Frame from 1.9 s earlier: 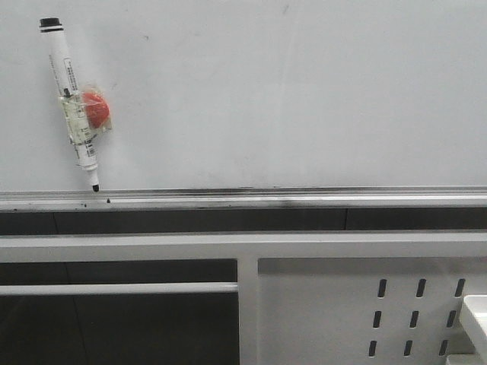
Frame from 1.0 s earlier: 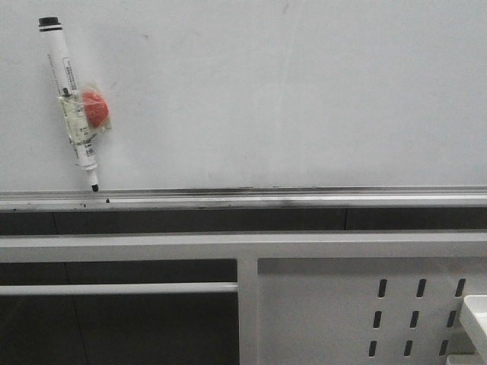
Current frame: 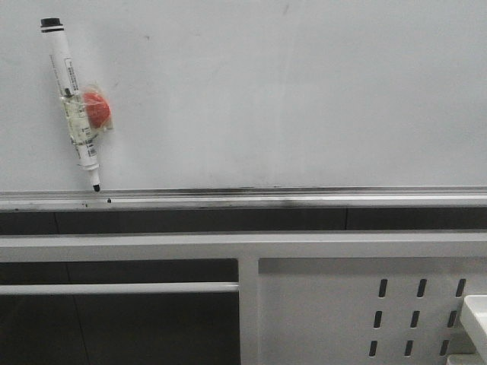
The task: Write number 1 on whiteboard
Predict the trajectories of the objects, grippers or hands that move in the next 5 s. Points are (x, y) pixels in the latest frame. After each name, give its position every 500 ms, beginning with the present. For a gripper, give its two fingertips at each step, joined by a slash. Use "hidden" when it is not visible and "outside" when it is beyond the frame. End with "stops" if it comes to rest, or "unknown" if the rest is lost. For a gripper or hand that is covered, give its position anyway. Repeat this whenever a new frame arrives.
white marker with taped red magnet: (75, 104) (75, 104) (75, 104) (75, 104) (75, 104) (71, 104) (124, 111) (195, 105) (205, 103) (216, 100) (214, 98)
left gripper: outside outside outside (78, 150)/(37, 179) (93, 160)/(56, 167) (104, 161)/(79, 156) (155, 176)/(142, 171) (212, 186)/(200, 175) (202, 172)/(190, 153) (192, 159)/(180, 132) (190, 157)/(176, 128)
right gripper: outside outside outside outside outside outside outside outside outside (218, 75)/(232, 82) (231, 75)/(243, 81)

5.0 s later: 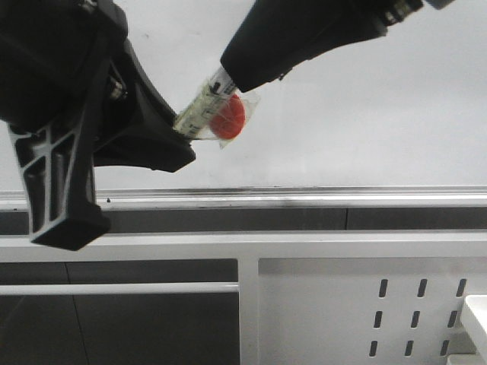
white marker with taped red magnet: (214, 98) (210, 99) (261, 18) hidden (285, 2) (288, 84) (249, 89) (198, 70) (200, 70) (195, 66) (125, 75)
left gripper: (190, 157)/(176, 128) (168, 174)/(155, 122) outside outside outside outside outside (181, 151)/(158, 99) (179, 152)/(158, 112) (175, 148)/(154, 114) (120, 144)/(101, 129)
right gripper: (231, 75)/(243, 81) (228, 75)/(240, 81) outside outside outside (303, 90)/(314, 93) (265, 67)/(277, 71) (217, 38)/(231, 44) (218, 37)/(233, 43) (203, 33)/(229, 26) outside

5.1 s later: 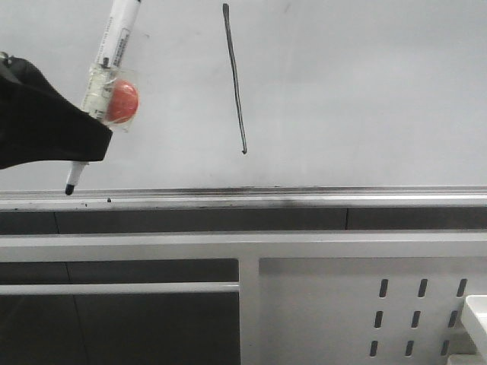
white marker with taped red magnet: (108, 77) (112, 80) (116, 83) (125, 84) (123, 79) (123, 81) (122, 83) stops
left gripper: (107, 143)/(88, 133) (132, 130)/(110, 136) (157, 116)/(132, 138) (165, 113)/(143, 139) (162, 97)/(143, 133) (161, 85)/(131, 113) (160, 72)/(120, 92) (145, 64)/(101, 79) (73, 73)/(55, 96) outside outside

